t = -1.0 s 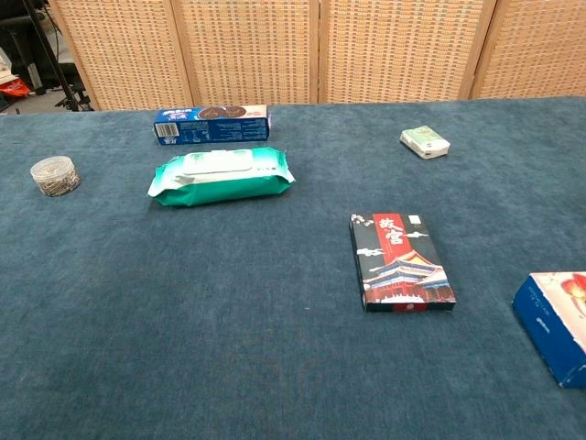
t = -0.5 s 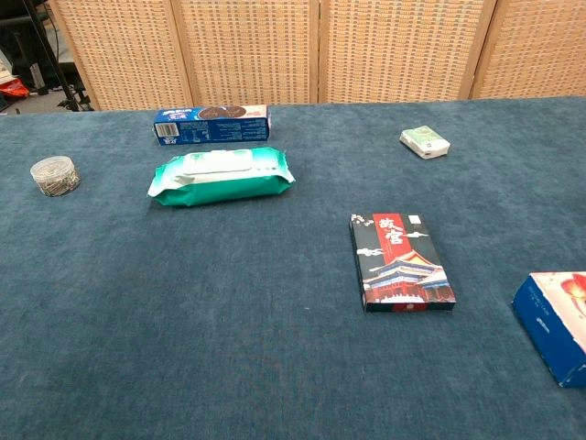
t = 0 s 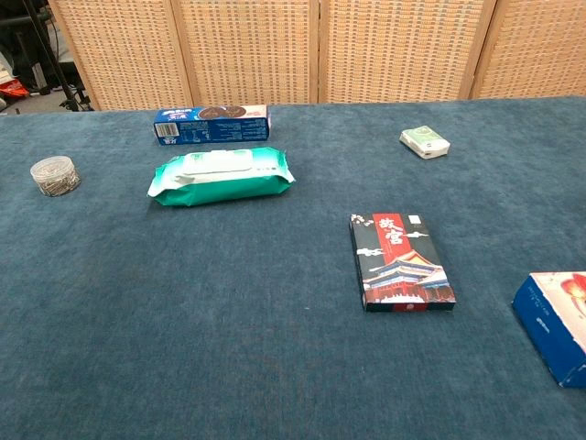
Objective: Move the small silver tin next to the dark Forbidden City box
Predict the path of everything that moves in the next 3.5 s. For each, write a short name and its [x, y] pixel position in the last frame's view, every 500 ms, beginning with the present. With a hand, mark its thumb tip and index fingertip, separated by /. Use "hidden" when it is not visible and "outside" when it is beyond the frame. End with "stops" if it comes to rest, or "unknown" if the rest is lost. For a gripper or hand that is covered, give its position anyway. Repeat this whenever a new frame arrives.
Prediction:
small round clear tin of silver clips: [56, 176] [56, 176] [57, 180] [110, 169] [205, 191] [294, 252] [327, 252] [332, 252]
five-fingered robot hand: outside [34, 191]/[56, 126] [46, 195]/[60, 159] [97, 186]/[117, 146] [186, 211]/[217, 164] [275, 271]/[307, 226] [310, 271]/[339, 226] [292, 228]/[346, 139]

